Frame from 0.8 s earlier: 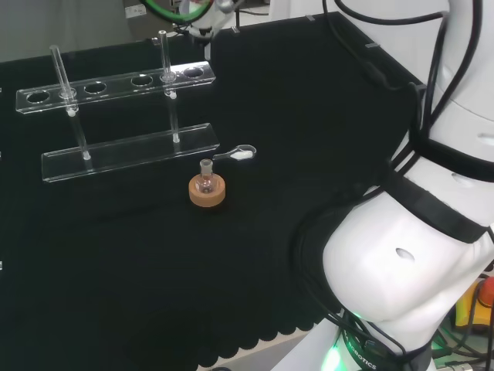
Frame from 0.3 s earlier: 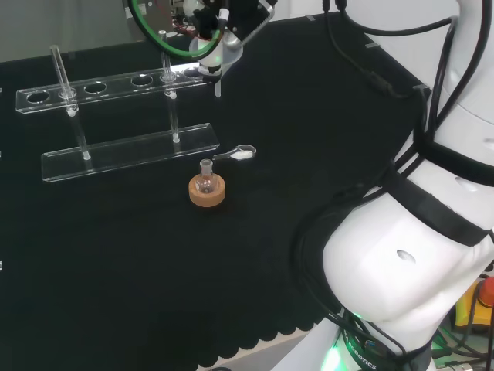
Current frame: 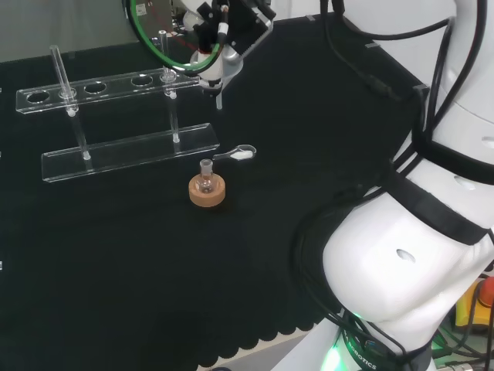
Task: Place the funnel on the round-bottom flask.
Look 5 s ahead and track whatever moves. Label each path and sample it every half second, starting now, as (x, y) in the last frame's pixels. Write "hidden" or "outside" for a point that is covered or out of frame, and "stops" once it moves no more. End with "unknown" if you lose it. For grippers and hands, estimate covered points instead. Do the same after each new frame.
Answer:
translucent plastic funnel: (220, 71) (214, 88) (209, 101) (205, 113) (203, 118) (202, 123) (201, 127) (202, 129) (203, 132) (203, 135) (205, 137)
robot's hand: (213, 68) (207, 89) (202, 94) (197, 114) (196, 118) (194, 124) (194, 127) (196, 127) (197, 131) (197, 136) (198, 138)

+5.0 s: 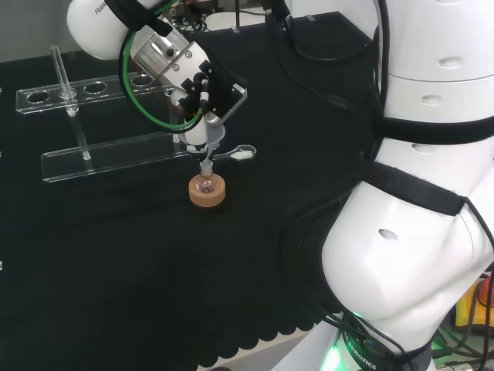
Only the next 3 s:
translucent plastic funnel: (205, 137) (204, 141) (204, 143) (203, 143) (203, 148) stops
robot's hand: (198, 138) (198, 142) (198, 143) (204, 140) (199, 139) (196, 135) (198, 112)

